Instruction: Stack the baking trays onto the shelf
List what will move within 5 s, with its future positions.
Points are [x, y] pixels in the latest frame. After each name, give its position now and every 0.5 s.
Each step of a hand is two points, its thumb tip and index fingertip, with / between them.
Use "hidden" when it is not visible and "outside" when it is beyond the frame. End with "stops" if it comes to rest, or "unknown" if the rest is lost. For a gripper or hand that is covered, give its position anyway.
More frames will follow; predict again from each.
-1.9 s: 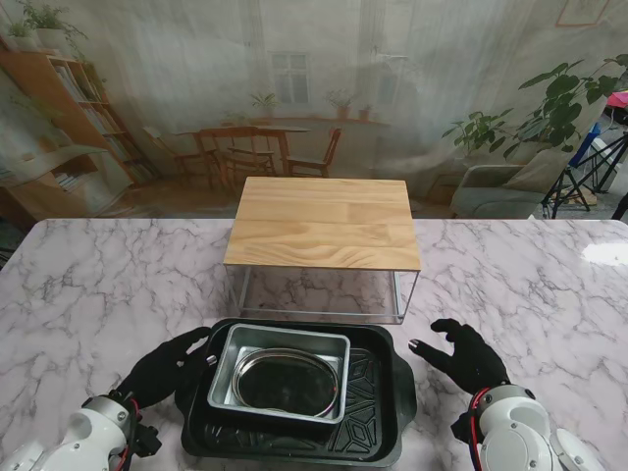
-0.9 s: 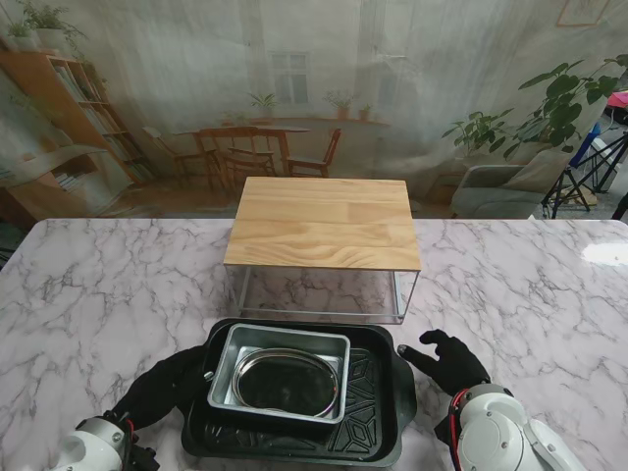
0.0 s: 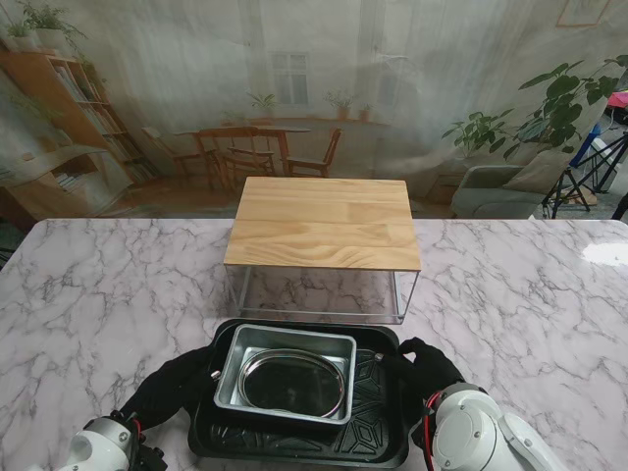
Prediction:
black roasting tray: [301, 391] [302, 391] [305, 392] [306, 392] [308, 393] [314, 398] [320, 398] [325, 385] [324, 371] [327, 366] [331, 364]
rectangular steel pan: [287, 377] [289, 377] [291, 378] [292, 378] [294, 379] [300, 383] [306, 382] [310, 367] [312, 348] [316, 343] [320, 341]
oval steel dish: [291, 384] [291, 384] [294, 385] [296, 385] [298, 386] [304, 391] [310, 391] [313, 377] [313, 360] [316, 353] [321, 352]
left hand: [219, 374]/[217, 348] [220, 374]/[218, 348] [223, 375]/[220, 350] [224, 374]/[221, 350] [226, 372]/[223, 351] [231, 370]/[229, 355] [233, 369]/[235, 353] [236, 358]/[242, 341] [238, 343]/[249, 326] [242, 340]/[254, 322] [247, 341]/[257, 324]
right hand: [376, 356]/[399, 348] [371, 358]/[394, 349] [370, 360]/[395, 351] [375, 359]/[397, 351] [375, 360]/[396, 352] [380, 361]/[401, 353] [386, 358]/[407, 350] [392, 350]/[411, 342] [395, 349]/[413, 340] [399, 348]/[417, 339] [403, 343]/[419, 335]

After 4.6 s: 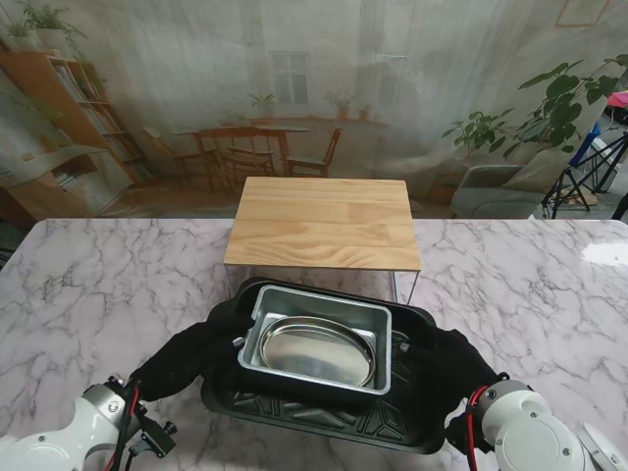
black roasting tray: [328, 364] [332, 364] [330, 366] [330, 364] [331, 358] [332, 352] [334, 353] [336, 357] [334, 352] [336, 349] [342, 342]
rectangular steel pan: [317, 341] [321, 341] [320, 344] [322, 341] [325, 336] [328, 330] [329, 331] [331, 334] [331, 329] [334, 326] [341, 318]
oval steel dish: [317, 352] [322, 352] [321, 355] [321, 351] [323, 346] [325, 341] [327, 341] [329, 344] [328, 339] [330, 337] [337, 329]
left hand: [243, 340]/[254, 322] [248, 341]/[258, 325] [247, 345]/[257, 329] [246, 350]/[258, 332] [247, 349]/[260, 330] [249, 345]/[262, 325] [251, 345]/[264, 326] [253, 346]/[267, 327] [251, 341]/[266, 320] [251, 336]/[267, 315] [256, 324]/[273, 302]
right hand: [400, 346]/[418, 338] [403, 342]/[420, 334] [403, 343]/[420, 335] [406, 346]/[420, 334] [408, 344]/[419, 330] [411, 341]/[418, 327] [414, 345]/[420, 331] [414, 347]/[421, 334] [416, 349]/[422, 334] [420, 352]/[425, 335] [429, 346]/[432, 329]

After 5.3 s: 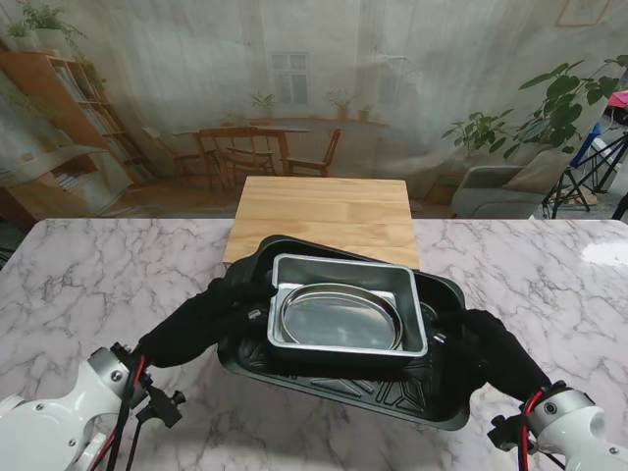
black roasting tray: [346, 332] [345, 298] [340, 281] [332, 269] [326, 257] [320, 245] [322, 244] [320, 239] [319, 233] [314, 229] [314, 224]
rectangular steel pan: [346, 307] [347, 282] [343, 265] [333, 252] [323, 243] [315, 243] [317, 243] [315, 237] [312, 228] [309, 222] [309, 217]
oval steel dish: [341, 319] [345, 292] [343, 276] [336, 265] [328, 258] [317, 256] [319, 257] [316, 252] [313, 244] [310, 239] [310, 234]
left hand: [260, 312]/[277, 289] [261, 295]/[277, 275] [260, 289]/[274, 270] [257, 279]/[269, 262] [252, 266]/[262, 251] [247, 253]/[256, 240] [251, 247]/[258, 236] [249, 232]/[256, 221] [246, 215]/[251, 203] [243, 206]/[245, 194] [244, 203]/[245, 191]
right hand: [435, 337]/[437, 320] [432, 288]/[436, 275] [425, 258]/[433, 246] [415, 236]/[427, 225] [407, 217]/[420, 208] [398, 201]/[411, 193] [398, 199]/[413, 193] [395, 200]/[410, 195] [388, 200]/[404, 195] [383, 193]/[400, 189] [381, 186]/[398, 183]

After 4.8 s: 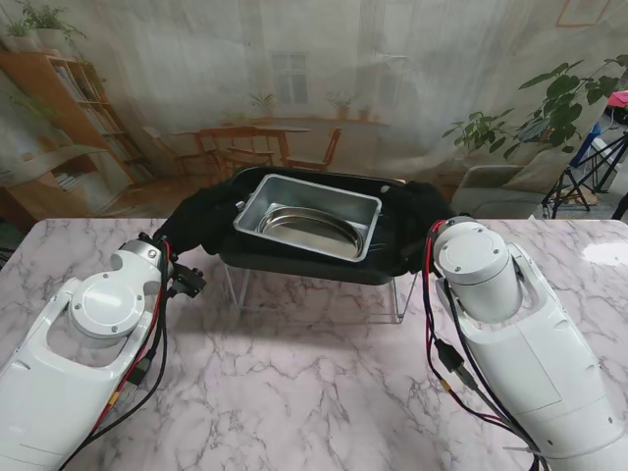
left hand: [243, 203]/[244, 191] [245, 203]/[245, 189] [250, 201]/[253, 189] [254, 202]/[256, 192] [248, 202]/[247, 189] [239, 202]/[239, 184] [219, 203]/[221, 182] [201, 210]/[209, 182] [233, 248]/[242, 221] [242, 264]/[242, 243] [242, 264]/[238, 245]
right hand: [382, 188]/[398, 185] [380, 181]/[396, 179] [384, 177]/[400, 174] [385, 178]/[400, 174] [392, 172]/[400, 167] [398, 170]/[402, 162] [406, 172]/[407, 163] [402, 207]/[403, 182] [390, 252]/[389, 218] [389, 273]/[389, 241] [389, 281]/[387, 250]

